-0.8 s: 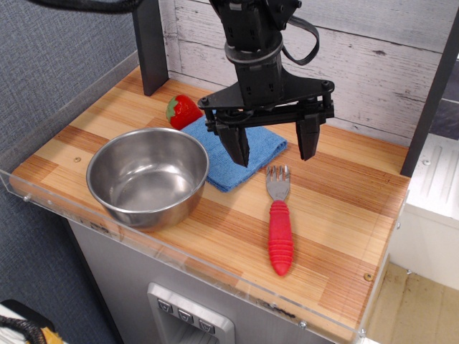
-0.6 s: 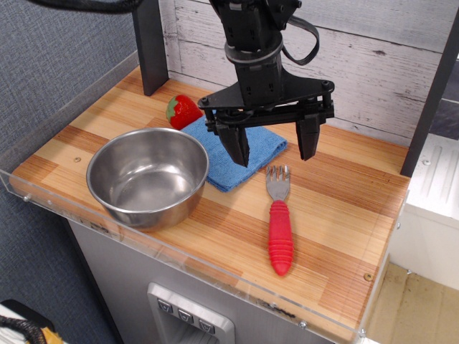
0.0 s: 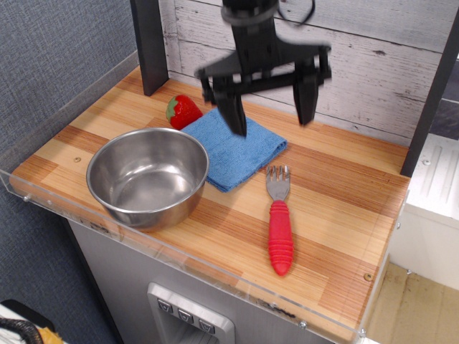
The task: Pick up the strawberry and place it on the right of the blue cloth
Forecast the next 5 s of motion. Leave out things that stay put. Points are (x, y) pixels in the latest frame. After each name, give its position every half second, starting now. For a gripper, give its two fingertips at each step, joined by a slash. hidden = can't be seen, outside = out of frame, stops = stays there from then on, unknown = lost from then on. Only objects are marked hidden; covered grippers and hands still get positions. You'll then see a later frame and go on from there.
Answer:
red strawberry: (184, 113) (184, 113) (184, 113) (184, 113) (184, 112) (185, 112) (182, 112) (178, 113) (180, 108) (187, 81) (203, 61)
black robot gripper: (242, 136)/(305, 125) (215, 84)/(275, 67) (194, 76)/(247, 60) (188, 87)/(236, 73) (180, 98)/(226, 85) (170, 109)/(214, 97) (160, 121)/(203, 109) (158, 128)/(199, 116) (160, 125)/(200, 113) (167, 100)/(209, 86) (181, 82)/(226, 66)

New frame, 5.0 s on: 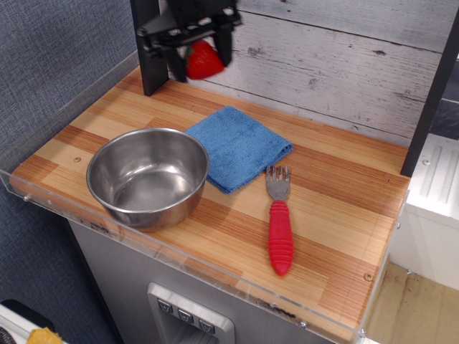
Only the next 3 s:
red strawberry: (203, 61) (267, 84) (312, 119) (324, 165) (321, 174) (320, 178) (320, 182)
black robot gripper: (181, 82)/(226, 66) (242, 105)/(292, 91) (284, 138)/(338, 130) (297, 180)/(351, 178) (295, 184)/(349, 182) (294, 178)/(352, 176) (293, 172)/(354, 170)

